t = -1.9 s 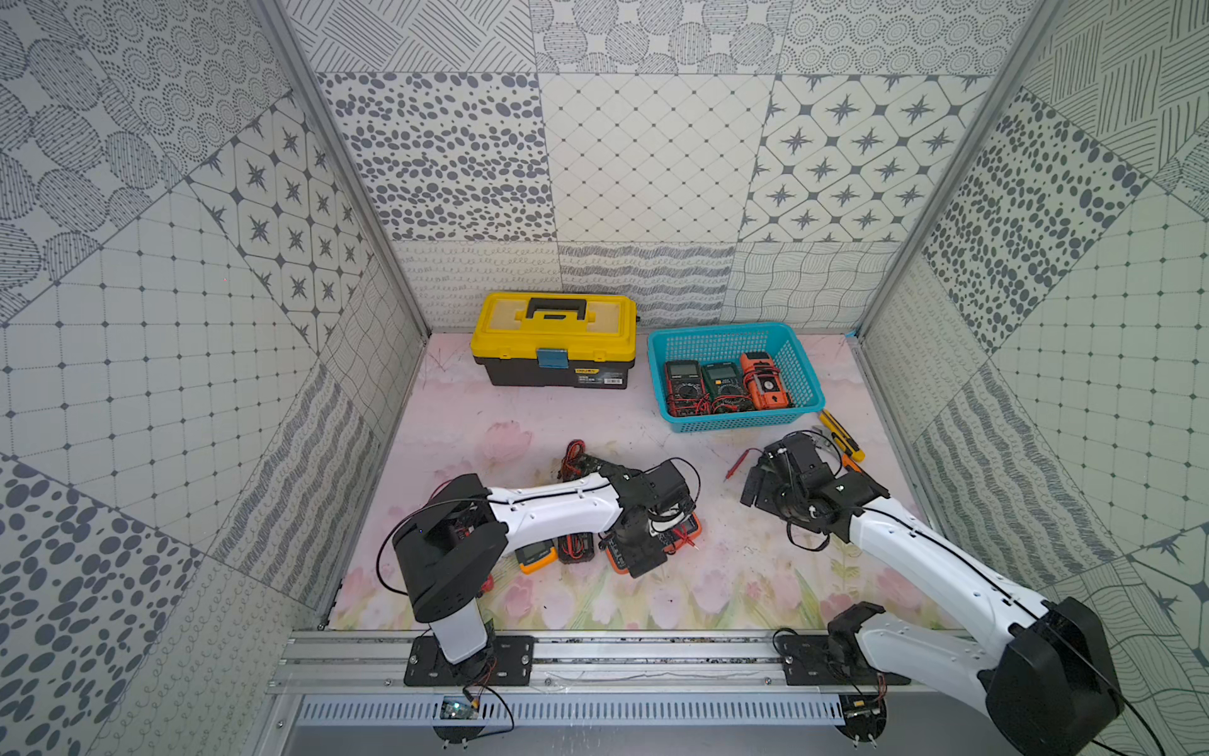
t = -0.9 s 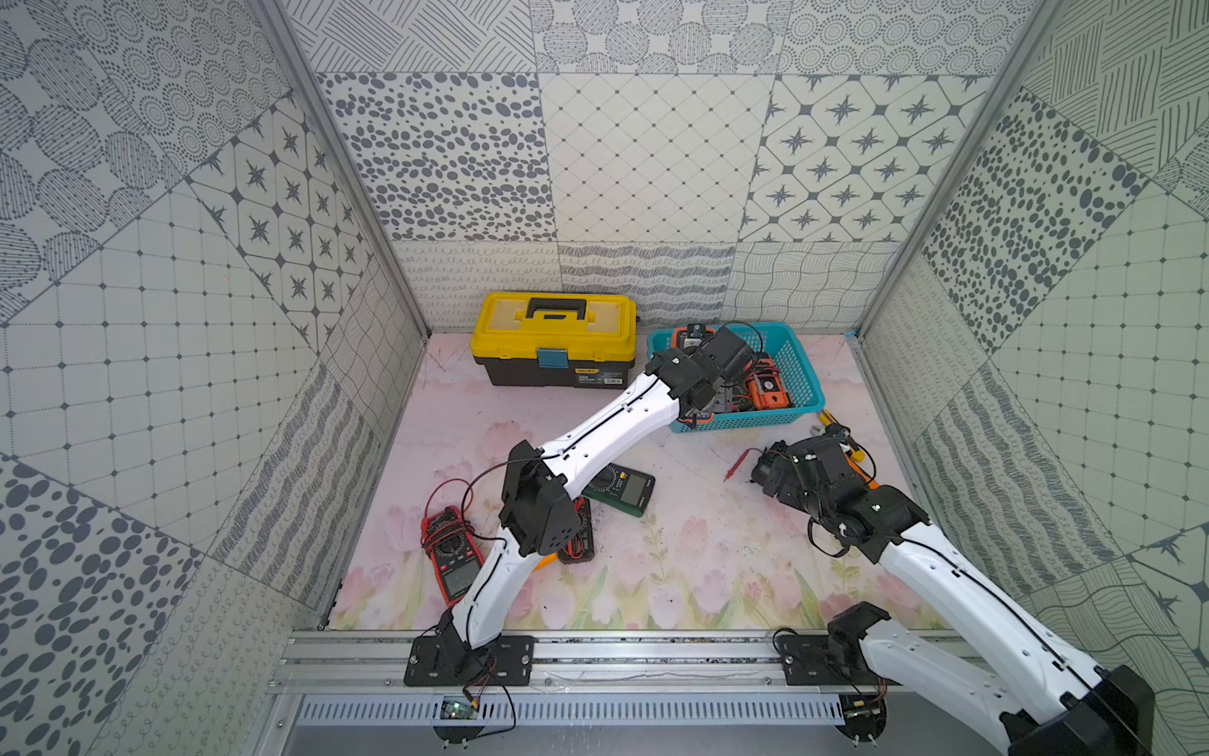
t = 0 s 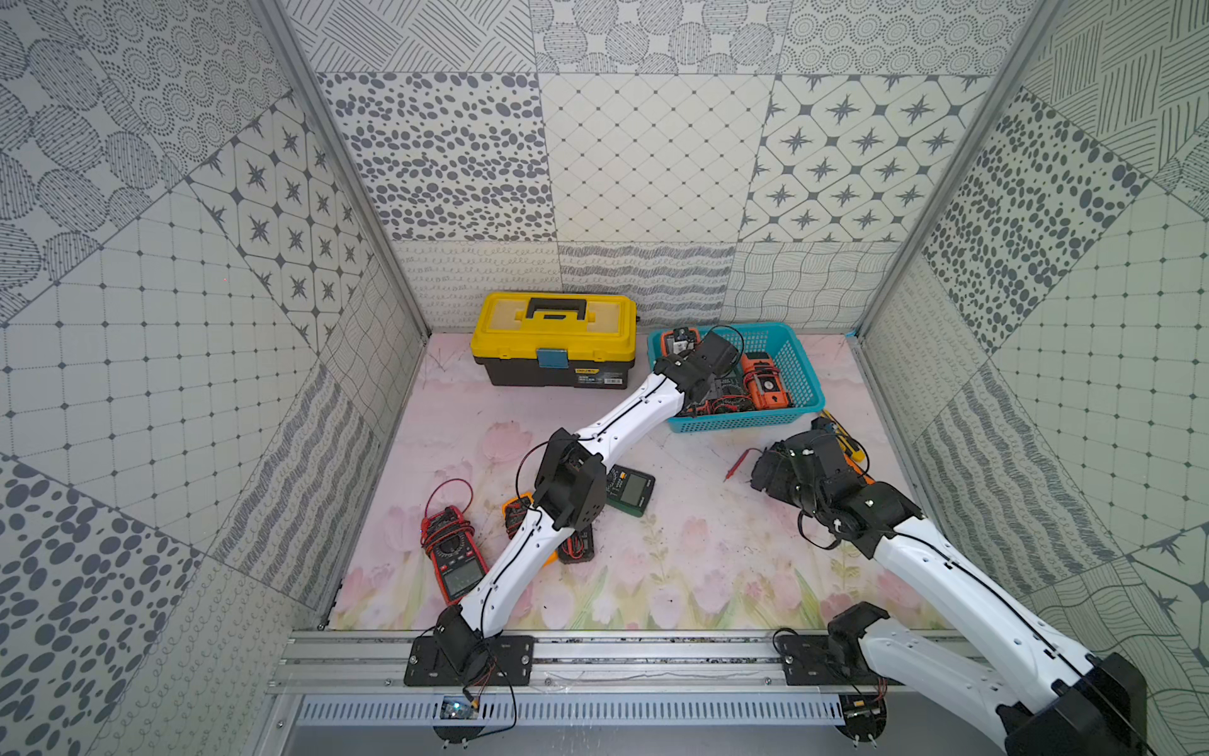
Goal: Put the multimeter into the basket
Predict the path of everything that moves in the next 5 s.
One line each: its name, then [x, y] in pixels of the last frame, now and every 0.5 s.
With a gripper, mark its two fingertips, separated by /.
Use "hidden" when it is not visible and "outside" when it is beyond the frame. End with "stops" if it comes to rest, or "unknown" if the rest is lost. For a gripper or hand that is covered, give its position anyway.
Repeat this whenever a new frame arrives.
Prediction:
robot's left gripper: [671, 386]/[708, 381] [667, 386]/[703, 381] [662, 397]/[698, 396] [664, 401]/[699, 398] [663, 401]/[699, 398] [658, 400]/[700, 397] [658, 375]/[704, 371] [579, 398]/[626, 386] [500, 446]/[541, 416] [477, 452]/[518, 418] [473, 453]/[514, 419]
robot's right gripper: [757, 465]/[804, 483] [754, 465]/[801, 483] [752, 465]/[799, 483] [753, 463]/[800, 481] [759, 456]/[806, 473] [759, 454]/[807, 470] [754, 442]/[801, 454] [671, 457]/[711, 440] [614, 499]/[641, 464] [601, 502]/[621, 466] [604, 508]/[621, 472]

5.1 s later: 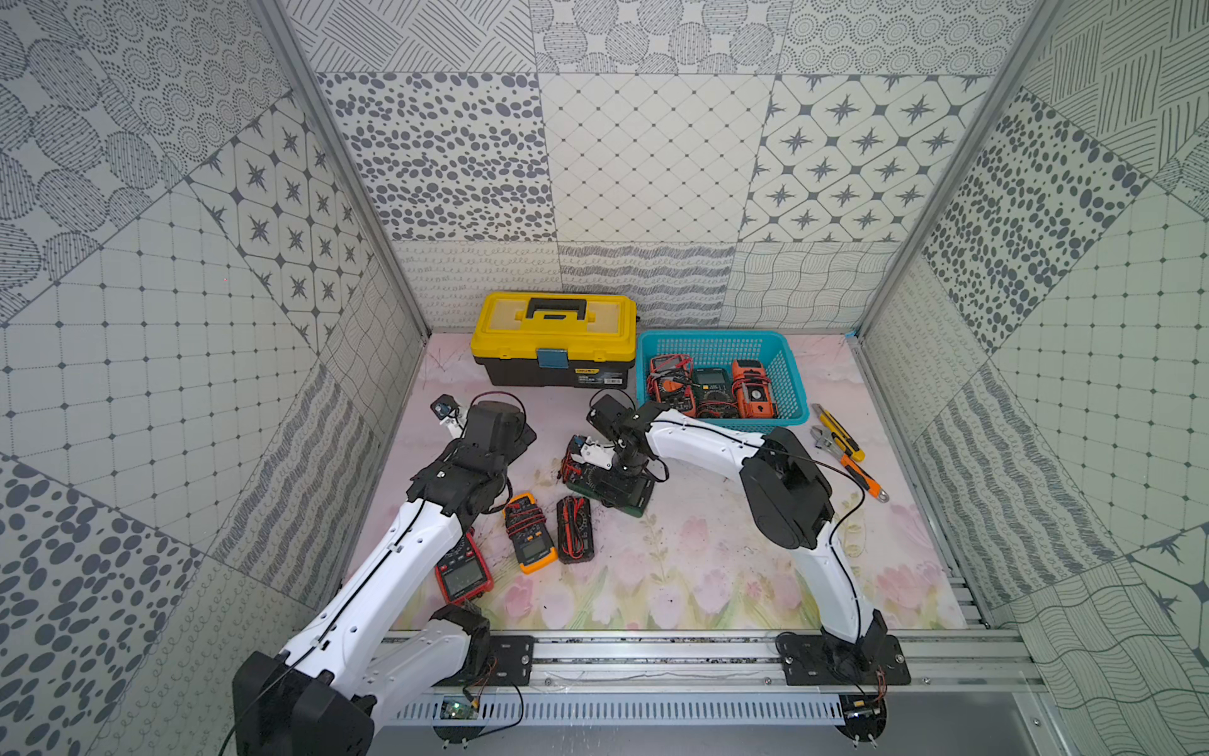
dark green multimeter: [608, 486] [608, 486] [636, 442] [671, 388] [704, 362] [717, 373] [715, 382] stops
robot's left gripper: [473, 454]/[513, 419] [474, 455]/[515, 421] [475, 455]/[516, 421] [472, 453]/[512, 418] [474, 452]/[515, 420] [476, 451]/[518, 419] [477, 451]/[519, 420] [479, 446]/[522, 416] [454, 484]/[495, 449] [444, 517]/[484, 477] [435, 538]/[475, 498]
robot's right gripper: [605, 506]/[620, 473] [605, 505]/[621, 473] [597, 478]/[619, 447] [617, 416]/[652, 393] [688, 358]/[728, 353] [701, 370]/[738, 369] [695, 387]/[731, 386] [693, 388]/[728, 389] [690, 387]/[730, 389] [692, 378]/[732, 379] [717, 382]/[762, 382]

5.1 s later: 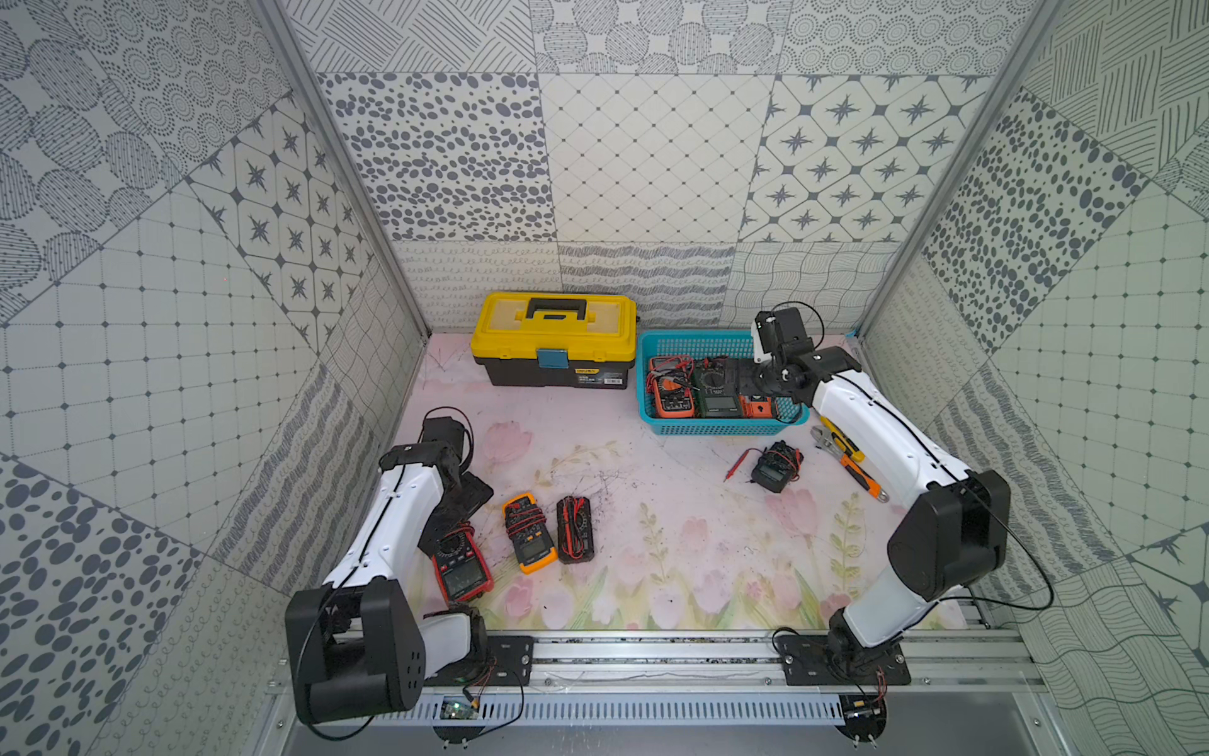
large red multimeter: [457, 558] [442, 565] [450, 559] [461, 544] [461, 544] [465, 541] [466, 527] [487, 476] [568, 425] [590, 420] [611, 416]
robot's left gripper: [436, 547]/[476, 507] [427, 582]/[468, 544] [436, 577]/[475, 537] [438, 553]/[475, 511] [444, 571]/[475, 526] [453, 568]/[478, 529] [448, 550]/[472, 510] [465, 488]/[497, 453] [551, 424]/[592, 408] [591, 412]/[633, 400] [605, 414]/[646, 402]
robot's right gripper: [724, 379]/[770, 381] [736, 370]/[785, 372] [728, 372]/[776, 374] [720, 376]/[766, 376] [714, 383]/[759, 383] [710, 382]/[754, 382] [713, 387]/[758, 386] [715, 391]/[758, 393] [666, 427]/[688, 425] [627, 434]/[643, 428] [620, 424]/[631, 421]

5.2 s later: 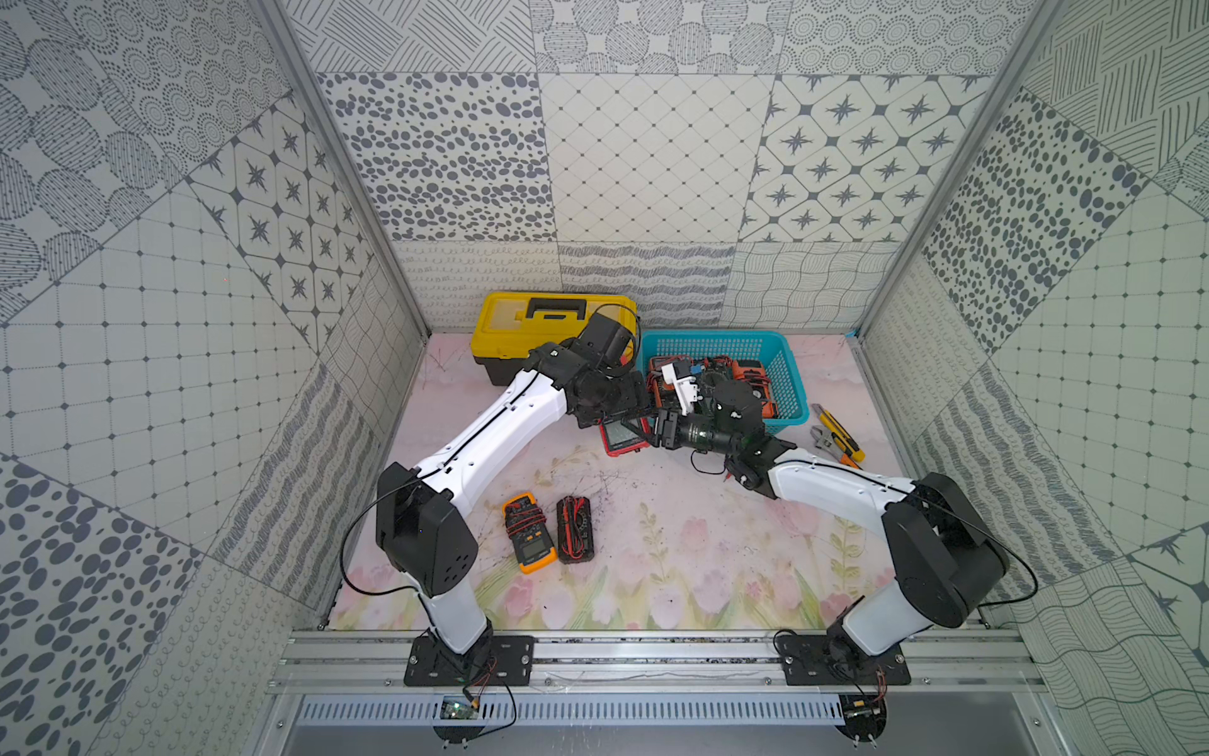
large red multimeter: [620, 414] [621, 411] [658, 397] [763, 342] [762, 357] [760, 371] [757, 380] [759, 384] stops
robot's left gripper: [606, 415]/[647, 402] [607, 411]/[647, 397] [602, 391]/[643, 370] [579, 396]/[618, 374] [572, 400]/[612, 379] [569, 402]/[608, 380] [569, 404]/[608, 381] [570, 403]/[608, 380] [568, 402]/[607, 380] [558, 415]/[599, 394] [550, 431]/[591, 410]
robot's right gripper: [621, 422]/[630, 421] [623, 417]/[632, 417] [657, 410]/[668, 414] [761, 355]/[772, 363] [760, 378]/[770, 390] [761, 374]/[771, 387] [756, 380]/[770, 391] [767, 377]/[792, 388] [762, 378]/[774, 380] [756, 389]/[773, 392] [764, 432]/[812, 448]

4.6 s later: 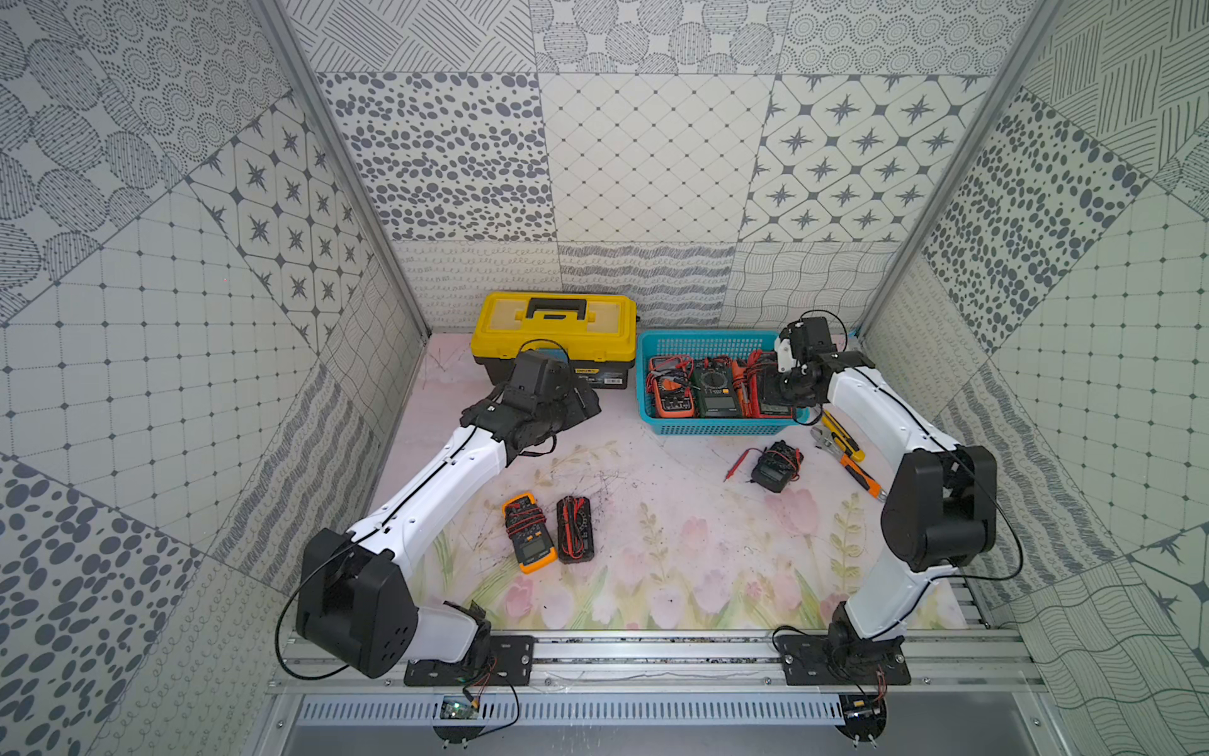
small black multimeter: [774, 465] [774, 465] [774, 465] [774, 465] [786, 469] [805, 436] [801, 387] [756, 374] [723, 374] [716, 376] [712, 378]
robot's left gripper: [556, 419]/[597, 398] [549, 431]/[591, 410] [548, 432]/[589, 411] [551, 430]/[592, 410] [551, 429]/[591, 409] [548, 427]/[588, 406] [548, 429]/[588, 408] [545, 430]/[586, 408] [544, 430]/[585, 408] [540, 431]/[580, 409] [532, 441]/[572, 416]
robot's right gripper: [757, 393]/[775, 396] [762, 440]/[810, 457] [751, 463]/[796, 479] [758, 467]/[793, 480] [765, 474]/[798, 486] [799, 454]/[838, 465] [785, 378]/[825, 384] [738, 375]/[772, 376] [713, 382]/[743, 382] [702, 386]/[730, 386] [698, 383]/[731, 382]

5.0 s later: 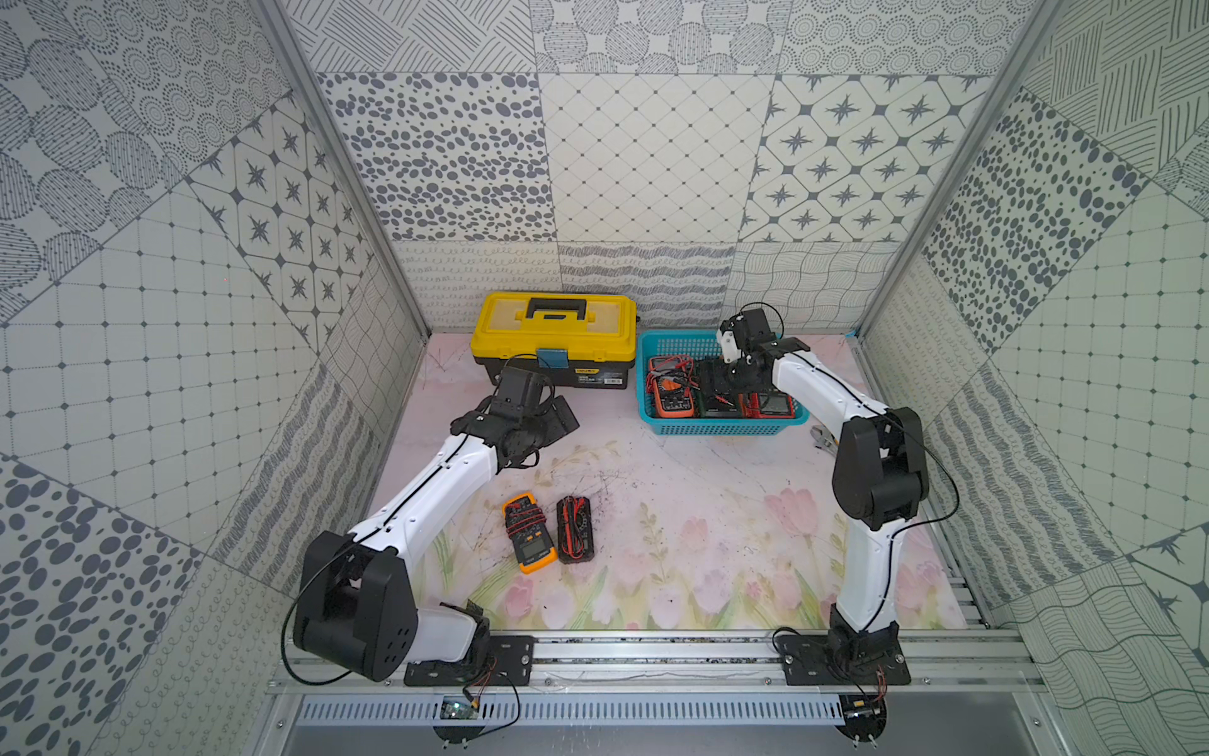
yellow-orange multimeter: [529, 533] [529, 533] [529, 533] [531, 531] [530, 531] [525, 533] [525, 533] [527, 494] [594, 423] [639, 391] [674, 369]
robot's left gripper: [532, 441]/[572, 417] [526, 452]/[567, 427] [501, 506]/[545, 479] [501, 557]/[544, 525] [511, 554]/[553, 523] [509, 547]/[551, 516] [512, 549]/[541, 529] [513, 511]/[542, 492] [577, 430]/[608, 416] [647, 384]/[676, 373] [666, 377]/[695, 369]
robot's right gripper: [697, 385]/[732, 384] [701, 389]/[742, 389] [723, 387]/[768, 389] [728, 390]/[773, 393] [727, 390]/[771, 394] [720, 392]/[763, 395] [719, 392]/[763, 395] [726, 389]/[770, 393] [735, 399]/[781, 404] stops

